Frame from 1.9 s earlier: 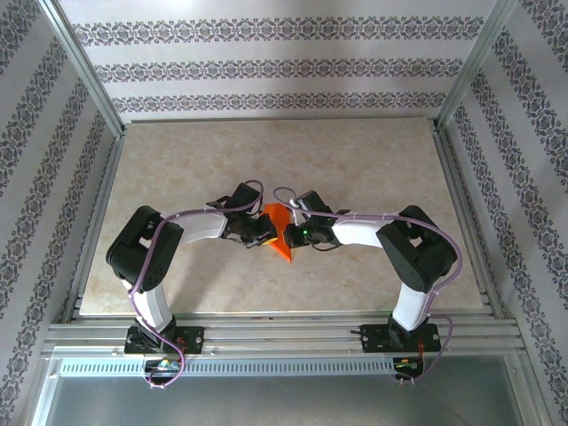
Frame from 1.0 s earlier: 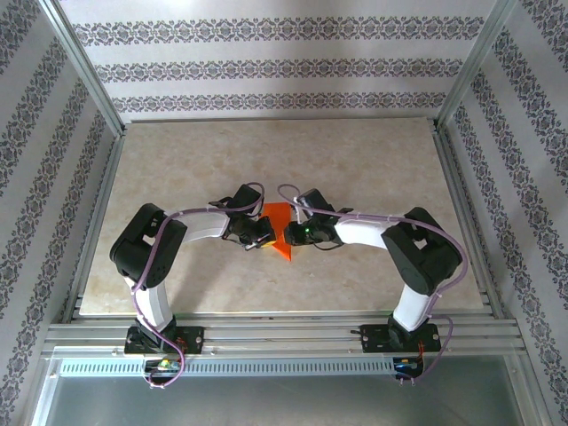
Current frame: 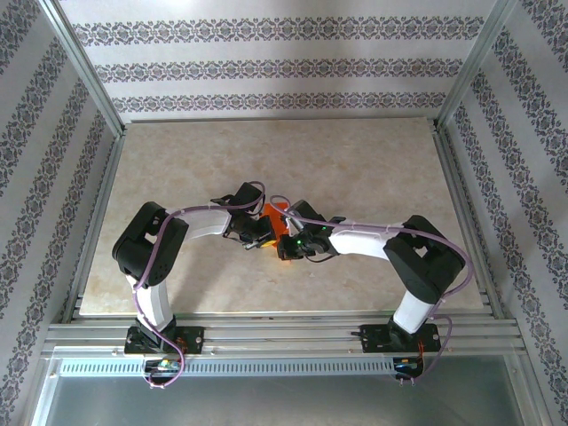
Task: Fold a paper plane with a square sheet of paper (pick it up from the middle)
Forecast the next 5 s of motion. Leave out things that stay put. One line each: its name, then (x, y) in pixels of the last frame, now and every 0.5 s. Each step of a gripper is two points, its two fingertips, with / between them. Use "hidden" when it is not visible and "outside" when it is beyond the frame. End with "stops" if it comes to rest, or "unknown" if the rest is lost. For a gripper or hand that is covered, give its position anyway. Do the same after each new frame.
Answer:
robot's left gripper: (272, 243)/(273, 242) (272, 243)/(273, 242) (272, 243)/(273, 242) (272, 241)/(274, 240) (265, 235)/(268, 233) (246, 216)/(249, 214) (270, 232)/(272, 231) stops

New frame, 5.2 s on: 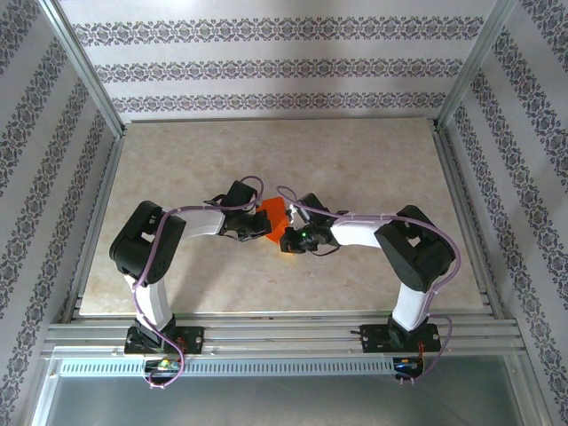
robot's left gripper: (269, 233)/(269, 233) (269, 232)/(269, 232) (269, 232)/(269, 232) (269, 232)/(269, 232) (268, 232)/(271, 231) (250, 223)/(260, 217) (256, 236)/(263, 229) (262, 234)/(267, 229) (265, 232)/(267, 230) (267, 228)/(268, 227) (262, 224)/(263, 224)
robot's right gripper: (282, 248)/(282, 248) (294, 257)/(295, 257) (276, 242)/(276, 242) (276, 243)/(276, 243) (295, 248)/(297, 248) (293, 234)/(303, 235) (285, 229)/(296, 230) (284, 228)/(295, 229) (286, 226)/(297, 227) (287, 226)/(298, 227) (285, 227)/(307, 220)

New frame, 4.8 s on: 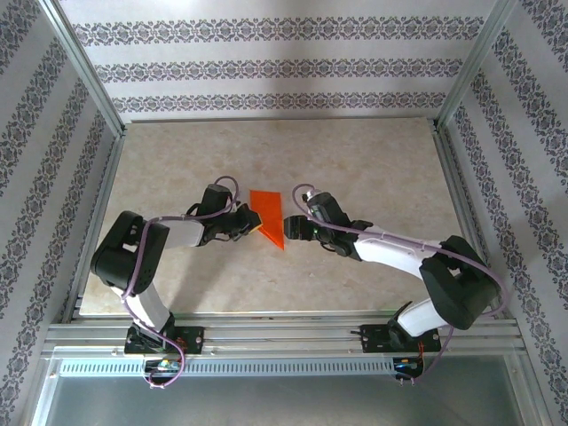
orange folded paper: (268, 216) (265, 224) (264, 225) (263, 226) stops
robot's left gripper: (262, 223)/(262, 223) (263, 231)/(264, 230) (263, 228)/(263, 228) (262, 229)/(263, 228) (259, 230)/(263, 227) (261, 231)/(263, 230) (260, 232)/(263, 230) (231, 214)/(240, 204) (243, 235)/(249, 229) (253, 236)/(258, 231) (255, 235)/(261, 229)
robot's right gripper: (287, 224)/(306, 223) (280, 237)/(296, 226) (271, 248)/(279, 239) (273, 240)/(277, 236) (274, 242)/(277, 239) stops

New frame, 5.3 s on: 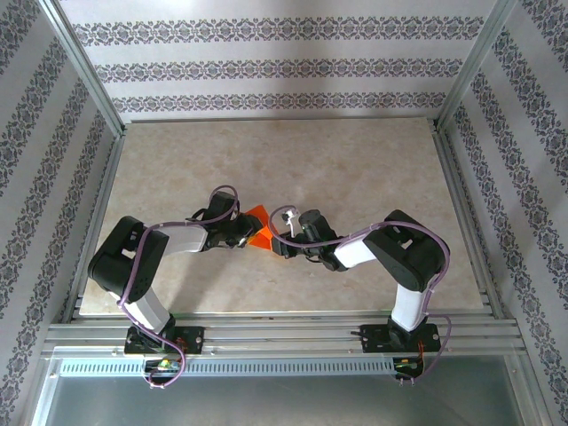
robot's left gripper: (255, 236)/(262, 229) (253, 236)/(261, 229) (253, 237)/(262, 229) (253, 236)/(263, 228) (253, 236)/(263, 229) (253, 237)/(263, 229) (253, 237)/(263, 229) (253, 235)/(263, 227) (256, 227)/(262, 224) (266, 228)/(268, 227) (267, 231)/(269, 229)
robot's right gripper: (272, 242)/(276, 240) (278, 229)/(286, 228) (271, 238)/(279, 235) (271, 239)/(276, 237) stops

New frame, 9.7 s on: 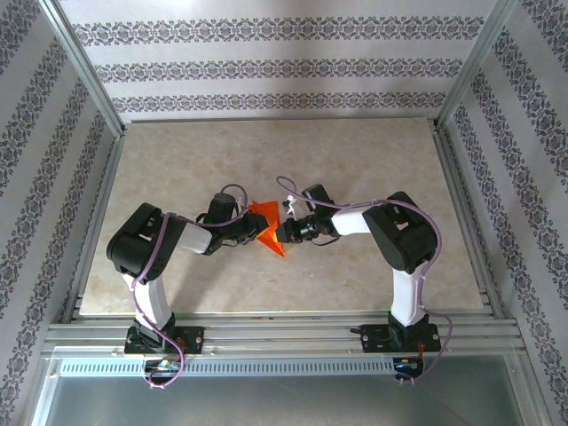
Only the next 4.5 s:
robot's right gripper: (276, 239)/(276, 239) (276, 239)/(276, 239) (276, 239)/(276, 239) (275, 239)/(277, 239) (280, 236)/(285, 237) (283, 233)/(287, 234) (271, 235)/(274, 235) (273, 240)/(276, 241) stops

